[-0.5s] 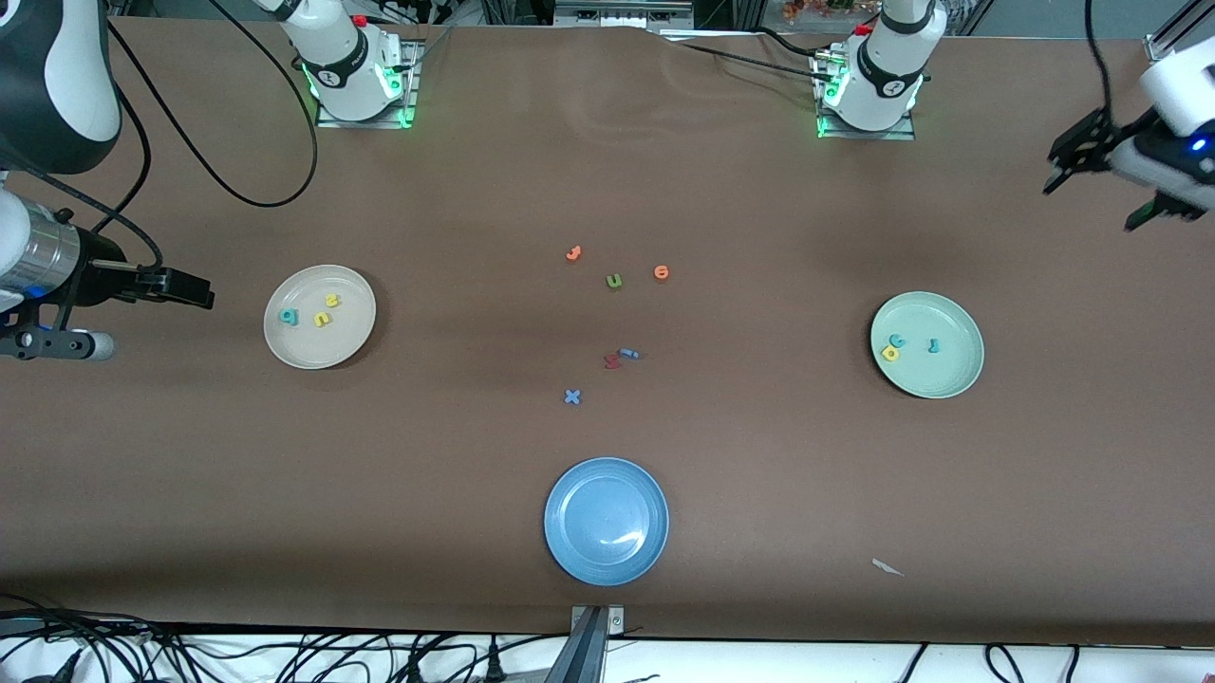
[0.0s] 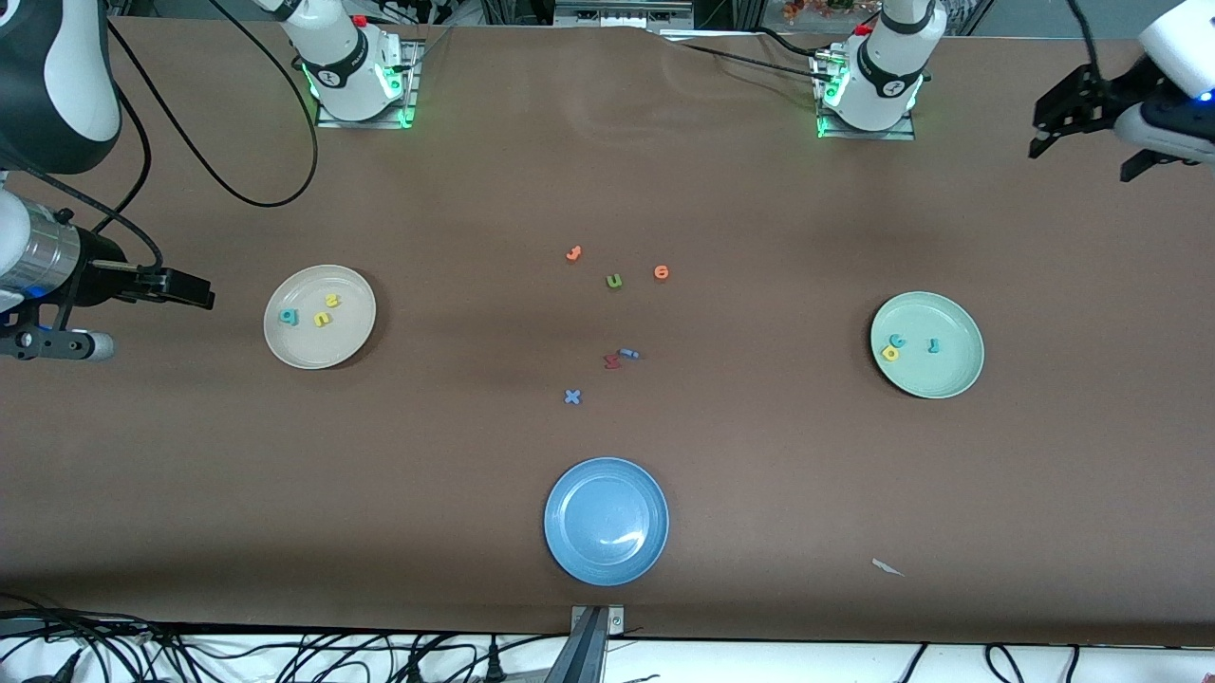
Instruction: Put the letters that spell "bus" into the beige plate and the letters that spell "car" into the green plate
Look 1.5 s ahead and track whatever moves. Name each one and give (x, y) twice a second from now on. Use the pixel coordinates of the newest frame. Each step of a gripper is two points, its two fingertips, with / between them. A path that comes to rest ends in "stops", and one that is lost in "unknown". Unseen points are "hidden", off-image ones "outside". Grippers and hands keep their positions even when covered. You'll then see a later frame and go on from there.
robot's left gripper: (1033, 153)/(1117, 175) (1010, 176)/(1090, 184) (1012, 187)/(1091, 193) (1010, 198)/(1086, 204)

